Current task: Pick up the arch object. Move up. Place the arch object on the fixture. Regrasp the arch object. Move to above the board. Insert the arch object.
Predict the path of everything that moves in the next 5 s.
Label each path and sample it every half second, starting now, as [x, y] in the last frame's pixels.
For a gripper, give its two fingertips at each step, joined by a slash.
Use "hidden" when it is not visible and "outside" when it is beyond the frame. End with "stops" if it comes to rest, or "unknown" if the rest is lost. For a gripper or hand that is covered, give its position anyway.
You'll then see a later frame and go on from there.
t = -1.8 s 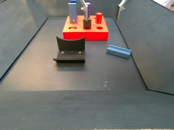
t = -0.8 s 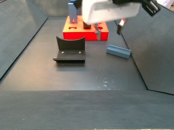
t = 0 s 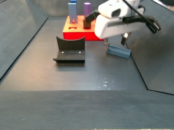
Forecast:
blue arch block: [119, 52] [119, 52] [119, 52] [118, 52] [119, 49] [121, 41] [123, 32] [125, 23] [124, 17] [112, 21] [100, 24]
gripper: [107, 49]/[121, 44] [108, 53]/[120, 48] [112, 52]/[117, 49] [112, 52]/[117, 49] [111, 50]/[117, 47] [113, 42]/[119, 40] [115, 33]/[121, 31] [118, 20]/[124, 19] [114, 16]/[123, 15] [103, 19]/[113, 19] [93, 22]/[103, 22]

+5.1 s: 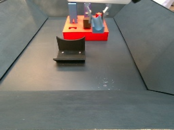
blue arch block: [97, 25] [88, 19] [80, 18] [75, 24] [71, 29] [70, 40] [70, 47] stops
gripper: [91, 22]/[101, 22] [81, 16]/[92, 16] [73, 12]/[83, 13] [65, 11]/[75, 12] [66, 24]/[75, 24] [66, 41]/[75, 40] [66, 43]/[74, 43] [59, 37]/[79, 37] [56, 23]/[78, 23] [56, 5]/[79, 4] [57, 4]/[79, 3]

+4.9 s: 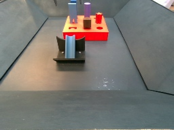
blue arch block: [70, 47] [70, 47] [70, 47] [70, 47] [70, 47] [70, 47] [70, 47] [70, 47] [70, 47] [70, 45] [66, 34]
gripper: [57, 4]/[79, 3] [57, 5]/[79, 3] [57, 6]/[80, 4] [57, 5]/[81, 3] [56, 3]/[81, 3] [58, 10]/[82, 9] [61, 28]/[82, 26] [62, 41]/[82, 39] [62, 44]/[81, 43] [66, 42]/[75, 42] [61, 31]/[71, 30]

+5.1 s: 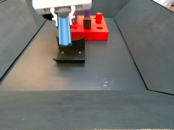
blue arch block: [65, 31] [61, 15] hidden hidden hidden hidden hidden hidden [78, 3] [71, 10] [69, 16]
gripper: [60, 27]/[71, 26] [56, 11]/[68, 10] outside outside outside outside outside outside outside [67, 10]/[75, 9] [64, 16]/[72, 15]

